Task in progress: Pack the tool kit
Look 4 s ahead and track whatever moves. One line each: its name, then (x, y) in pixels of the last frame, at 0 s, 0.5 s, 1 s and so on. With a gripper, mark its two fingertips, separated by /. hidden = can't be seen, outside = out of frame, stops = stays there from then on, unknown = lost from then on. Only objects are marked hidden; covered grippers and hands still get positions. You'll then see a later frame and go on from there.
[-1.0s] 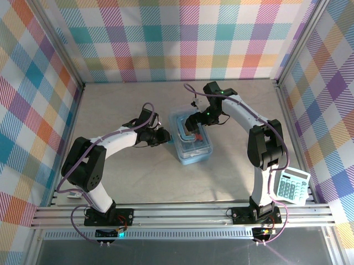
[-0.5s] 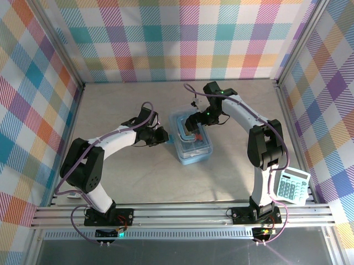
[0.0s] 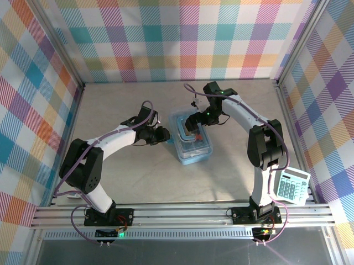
blue toolbox with clear lid: (191, 136) (191, 136) (191, 136) (191, 136) (193, 134) (196, 132) stops
robot's left gripper: (165, 140)/(169, 138) (167, 137)/(171, 135) (170, 134)/(174, 133) (171, 136)/(175, 135) (173, 136)/(176, 134) (178, 131)/(180, 129) (172, 129)/(180, 126) (113, 123)/(132, 118) (107, 140)/(126, 136)
robot's right gripper: (188, 130)/(202, 126) (188, 130)/(202, 126) (188, 130)/(202, 126) (188, 130)/(202, 126) (189, 130)/(203, 126) (193, 126)/(208, 126) (197, 122)/(212, 122) (234, 119)/(252, 118) (233, 131)/(251, 131)

